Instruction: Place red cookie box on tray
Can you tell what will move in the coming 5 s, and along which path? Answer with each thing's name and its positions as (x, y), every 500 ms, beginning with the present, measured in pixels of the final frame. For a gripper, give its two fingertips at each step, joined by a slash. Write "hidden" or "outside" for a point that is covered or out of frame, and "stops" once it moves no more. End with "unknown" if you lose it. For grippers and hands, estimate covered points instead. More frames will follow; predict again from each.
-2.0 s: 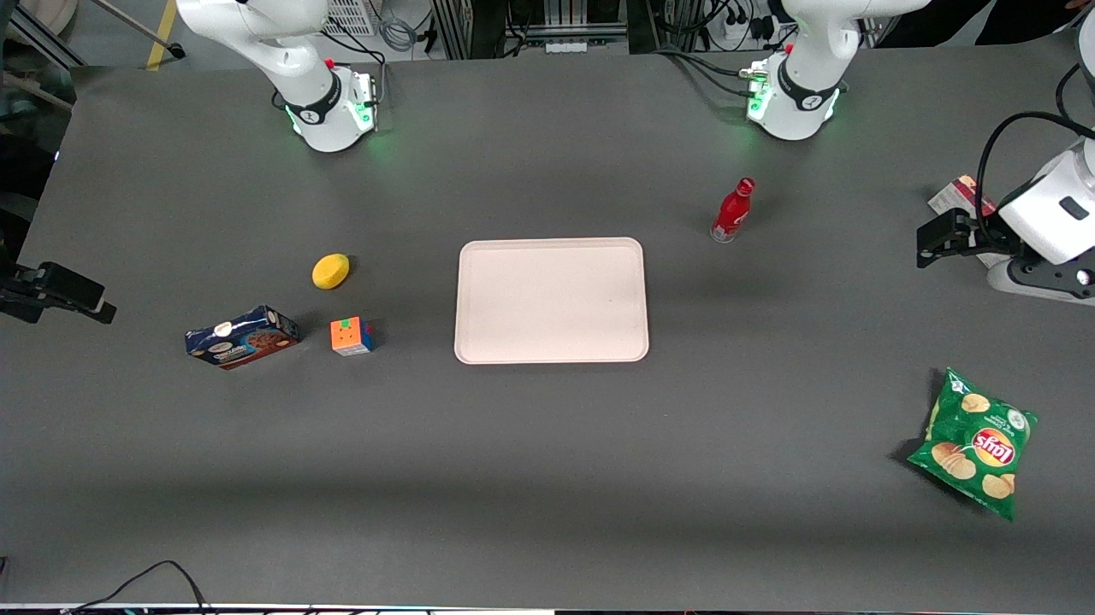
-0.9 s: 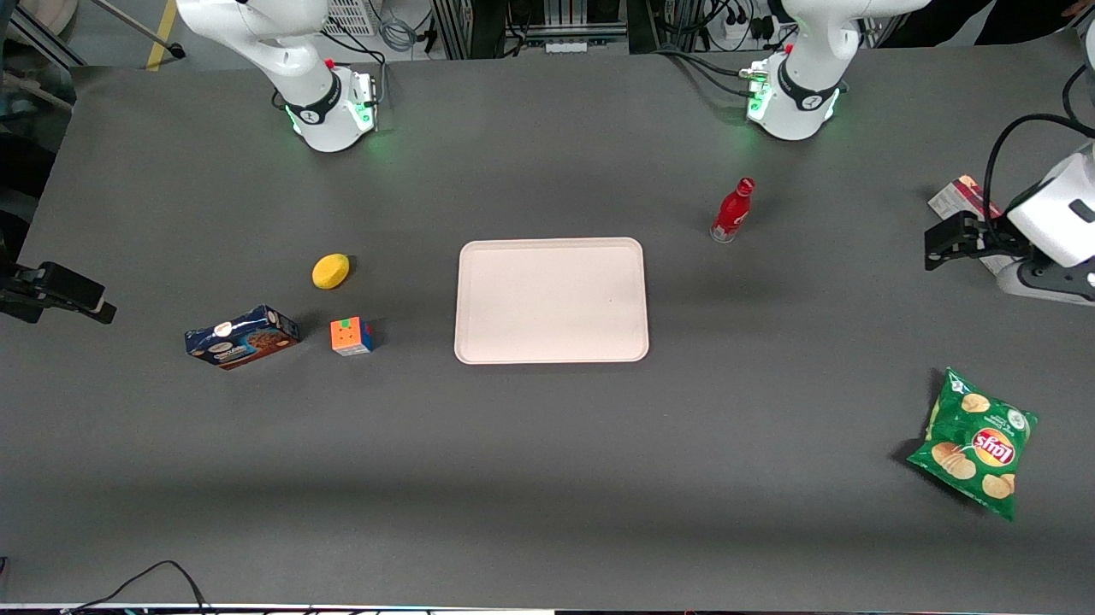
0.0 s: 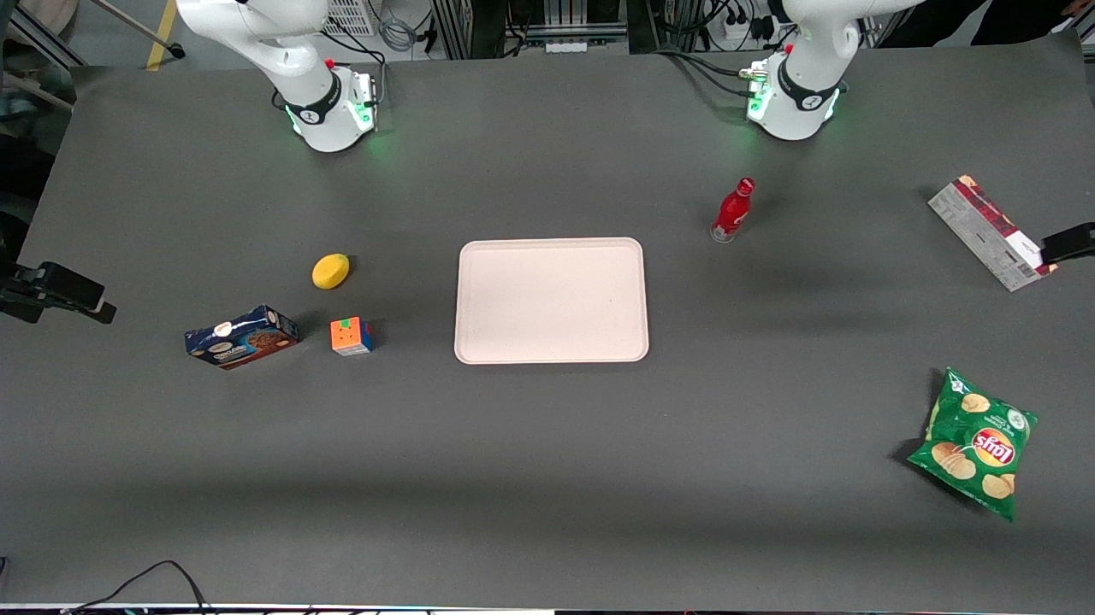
red cookie box: (992, 232) (992, 232) (992, 232) (992, 232) (992, 232) (992, 232) (992, 232) (992, 232) (1008, 251) (1057, 267) (1034, 274)
gripper: (1042, 259)/outside outside (1043, 212)/outside (1006, 217)/(1055, 204) (1000, 227)/(1048, 214) (986, 236)/(1029, 222) (975, 234)/(1015, 221) (972, 235)/(1000, 226) (990, 251)/(1000, 249) (1040, 271)/(1052, 269) outside

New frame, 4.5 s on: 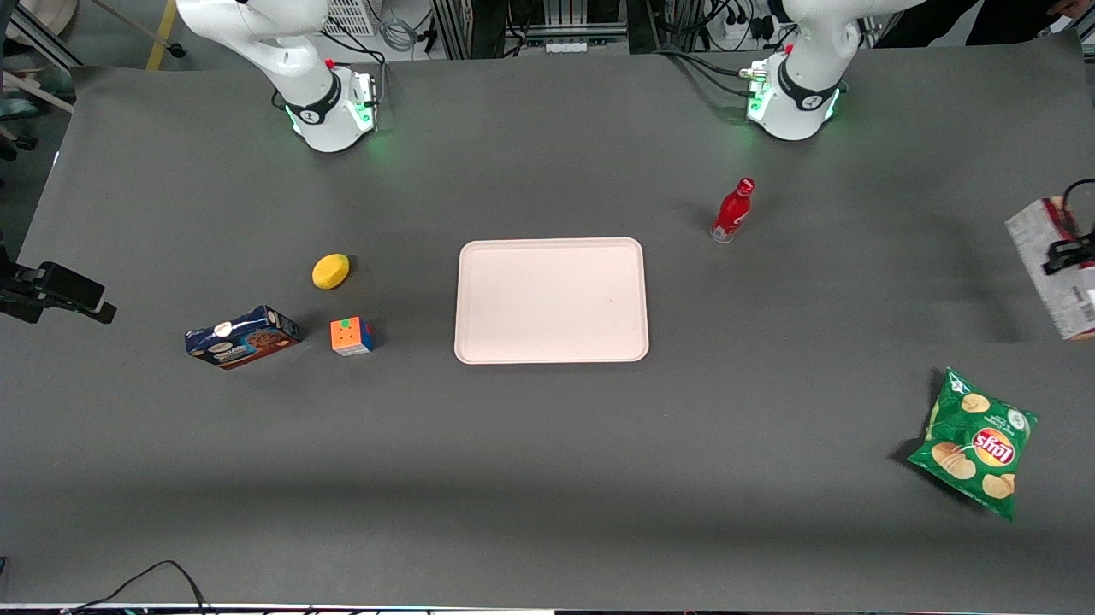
red cookie box: (1061, 268) (1032, 275) (1004, 282) (925, 278) (781, 261) (637, 244) (608, 241) (606, 267) (604, 276) stops
gripper: (1045, 270)/(1058, 269) outside (1088, 267)/outside (872, 288)/(887, 287) (715, 263)/(730, 262) (620, 232)/(633, 230) (594, 234)/(606, 232) (596, 267)/(608, 266) (596, 278)/(607, 277) (592, 285)/(606, 283) (578, 285)/(621, 281)

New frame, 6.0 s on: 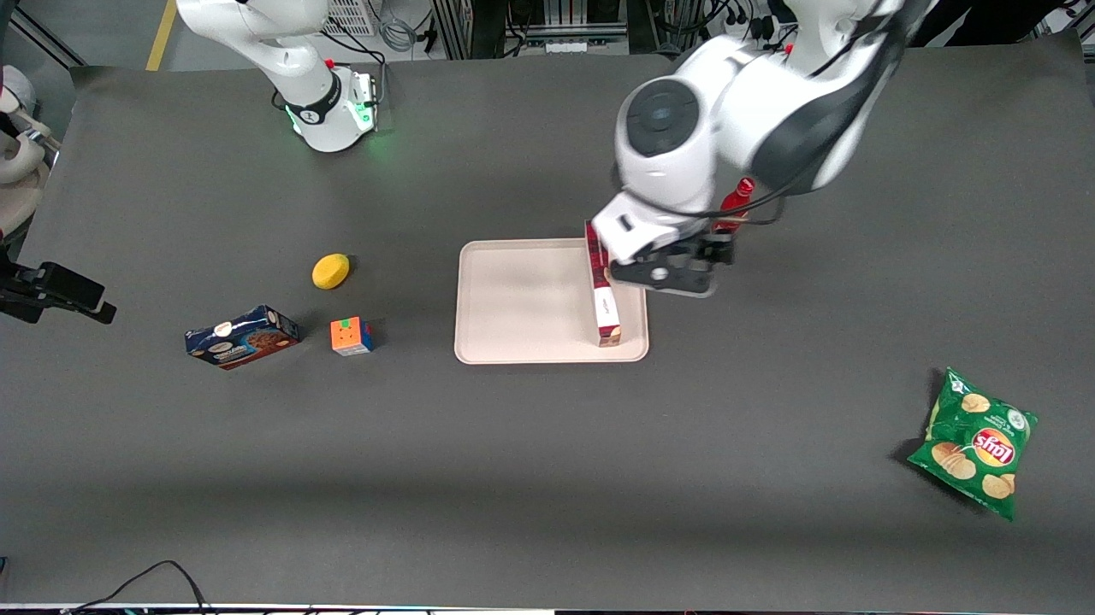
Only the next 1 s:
gripper: (648, 258)/(707, 266) (836, 249)/(912, 266) (954, 229)/(1039, 241)

